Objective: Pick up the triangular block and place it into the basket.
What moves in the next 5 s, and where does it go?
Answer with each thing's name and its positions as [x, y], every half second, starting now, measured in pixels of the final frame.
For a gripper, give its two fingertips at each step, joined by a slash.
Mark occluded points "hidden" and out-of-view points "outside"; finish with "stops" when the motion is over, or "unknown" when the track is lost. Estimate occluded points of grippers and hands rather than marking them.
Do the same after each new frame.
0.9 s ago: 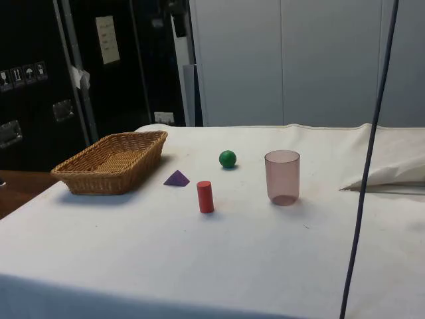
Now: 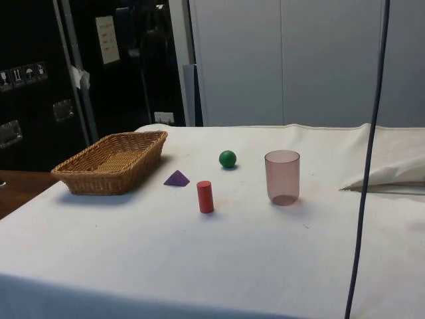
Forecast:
purple triangular block: [177, 179] [177, 179] [177, 179] [177, 179] [177, 179] [177, 179] [177, 179] [177, 179] [177, 179] [174, 172] [172, 163]
black robot gripper: [137, 67]/[161, 61] [135, 88]/[159, 81] [144, 108]/[165, 98] [154, 124]/[171, 111] [163, 144]/[178, 129] [166, 157]/[181, 140] [167, 165]/[182, 148] [169, 172]/[184, 155] [170, 179]/[185, 163] [170, 172]/[180, 162] [170, 164]/[174, 159]

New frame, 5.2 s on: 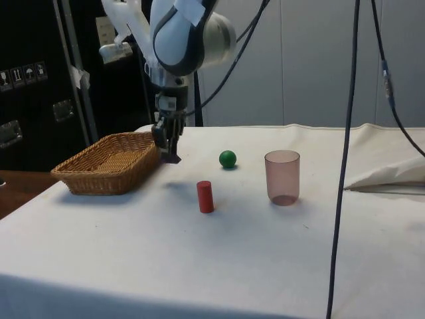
purple triangular block: [169, 157] [159, 136] [142, 121] [124, 120] [114, 129] [119, 149] [122, 153] [123, 158] [124, 161] stops
black robot gripper: [167, 158]/[172, 152] [157, 136]/[162, 132] [140, 121]/[146, 118] [121, 120]/[127, 117] [111, 129]/[118, 126] [116, 149]/[122, 145] [113, 158]/[129, 146] [110, 153]/[129, 140] [109, 144]/[130, 131] [122, 138]/[143, 125] [139, 139]/[156, 125]

